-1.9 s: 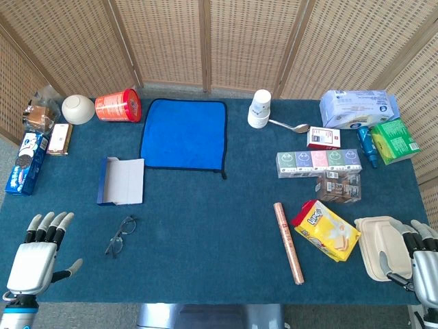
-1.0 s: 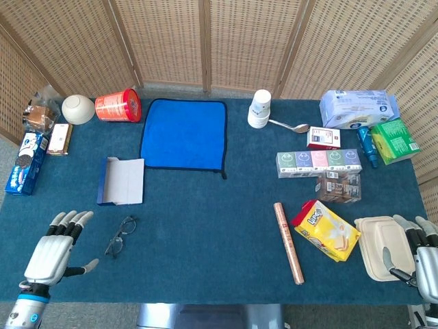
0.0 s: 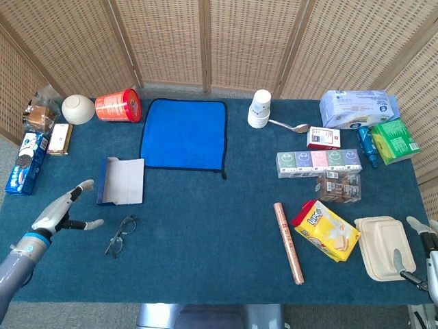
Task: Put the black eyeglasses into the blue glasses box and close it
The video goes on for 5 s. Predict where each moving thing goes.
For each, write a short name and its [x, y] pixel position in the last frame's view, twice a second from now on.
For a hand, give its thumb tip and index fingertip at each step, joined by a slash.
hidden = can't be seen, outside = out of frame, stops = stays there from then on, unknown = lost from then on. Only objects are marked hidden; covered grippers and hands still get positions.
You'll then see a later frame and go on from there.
blue glasses box: [121, 181] [121, 181] [121, 181] [125, 182] [134, 189] [147, 196] [156, 204] [158, 210] stops
left robot hand: [103, 221]/[93, 182] [103, 204]/[91, 169] [106, 197]/[93, 165] [116, 193]/[104, 162] [135, 194]/[128, 160] [157, 197]/[153, 161] [174, 204]/[174, 166] [176, 211]/[180, 174] [155, 208]/[168, 182] [124, 237]/[139, 218] [116, 241]/[129, 225]
right robot hand: [396, 250]/[408, 218] [400, 252]/[413, 219] [405, 254]/[419, 221] [413, 258]/[428, 225] [419, 263]/[435, 231] [426, 266]/[437, 234] [430, 268]/[437, 236] [427, 266]/[437, 234] [416, 262]/[433, 228] [404, 260]/[420, 224] [401, 262]/[417, 226]

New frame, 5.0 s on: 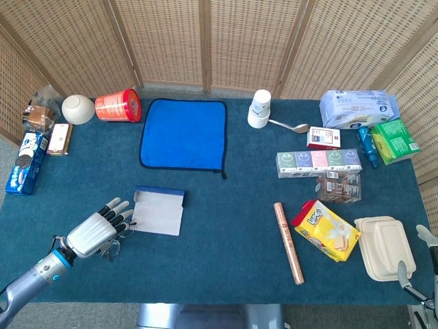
black eyeglasses: [120, 240] [120, 240] [120, 240] [125, 240] [131, 240] [133, 240] [133, 240] [133, 240] [143, 243] [149, 245] [149, 245]
left robot hand: [116, 241]/[129, 225] [106, 243]/[131, 218] [111, 242]/[134, 220] [121, 243]/[140, 225] [135, 247]/[157, 227] [126, 239]/[145, 227] [115, 241]/[140, 220] [130, 241]/[151, 225] [141, 244]/[164, 227] [144, 246]/[163, 229] [144, 245]/[156, 232]
right robot hand: [401, 262]/[417, 226] [403, 261]/[419, 226] [405, 261]/[421, 226] [409, 263]/[426, 228] [414, 266]/[432, 231] [412, 264]/[430, 230] [407, 261]/[424, 227] [415, 265]/[433, 231] [420, 269]/[436, 235] [422, 270]/[437, 236] [424, 270]/[437, 237]

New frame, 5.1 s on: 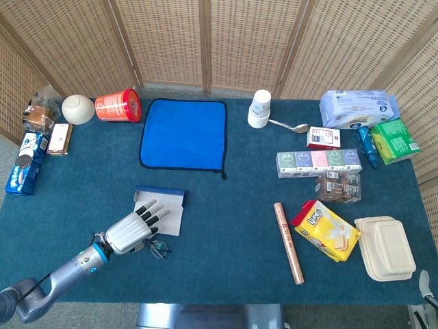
black eyeglasses: [149, 245] [149, 245] [149, 245] [149, 245] [150, 245] [153, 242] [152, 233] [153, 221] [156, 209] [160, 202] [161, 201]
left robot hand: [144, 245]/[155, 232] [146, 243]/[157, 231] [149, 244]/[157, 234] [148, 242]/[156, 232] [151, 242]/[159, 231] [154, 242]/[159, 232] [152, 234]/[157, 224] [153, 223]/[157, 213] [154, 211]/[159, 201] [157, 204]/[164, 192] [157, 205]/[166, 191]
right robot hand: [424, 271]/[437, 237] [426, 272]/[437, 239] [430, 273]/[437, 240] [432, 276]/[437, 242] [432, 276]/[437, 243] [433, 277]/[437, 244] [433, 277]/[437, 243] [433, 276]/[437, 242] [434, 276]/[437, 242] [436, 277]/[437, 244] [437, 278]/[437, 245]

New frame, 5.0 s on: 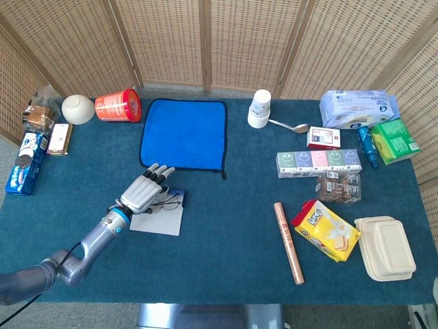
left robot hand: [157, 205]/[166, 191] [155, 208]/[164, 193] [157, 210]/[166, 193] [156, 213]/[169, 182] [155, 212]/[168, 175] [149, 202]/[162, 161] [148, 202]/[159, 165] [155, 208]/[167, 171] [159, 209]/[171, 174] [161, 203]/[171, 167] [164, 198]/[172, 162]

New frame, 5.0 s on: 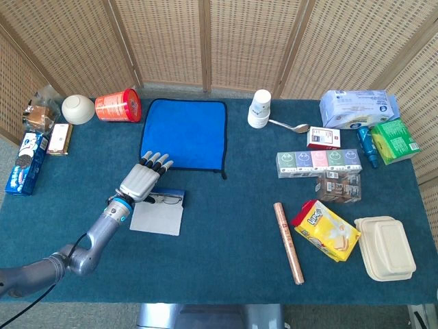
blue glasses box: [158, 210] [158, 210] [158, 210] [158, 210] [157, 213] [152, 225] [149, 234] [151, 240] [153, 243] [154, 249] [155, 257]
black eyeglasses: [162, 197] [162, 200] [162, 200] [162, 200] [162, 202] [155, 214] [152, 222] [154, 228] [155, 231] [158, 237] [158, 245]
left robot hand: [164, 198]/[172, 162] [159, 204]/[168, 169] [160, 212]/[171, 177] [164, 217]/[172, 182] [168, 221]/[175, 189] [161, 232]/[168, 199] [155, 242]/[162, 209] [157, 249]/[164, 216] [161, 252]/[169, 218] [166, 260]/[176, 225] [164, 269]/[176, 233]

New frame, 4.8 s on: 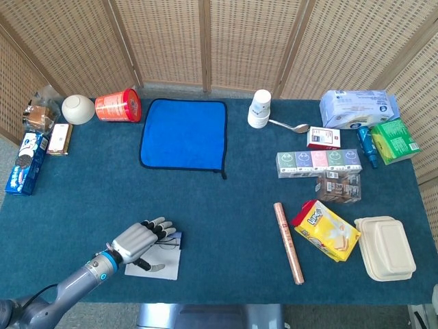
blue glasses box: [154, 254] [156, 261] [156, 263] [155, 264] [152, 265] [146, 267] [143, 271] [141, 277] [139, 282] [138, 284] [138, 286]
black eyeglasses: [158, 242] [159, 249] [159, 250] [159, 251] [158, 254] [153, 257] [150, 260] [148, 265] [144, 270] [143, 273] [143, 274]
left robot hand: [164, 266]/[175, 230] [164, 274]/[176, 238] [167, 264]/[177, 229] [174, 269]/[185, 236] [172, 276]/[183, 242] [166, 280]/[176, 245] [162, 283]/[172, 248] [160, 288]/[169, 252] [156, 292]/[164, 256] [154, 295]/[162, 258] [153, 293]/[160, 255]

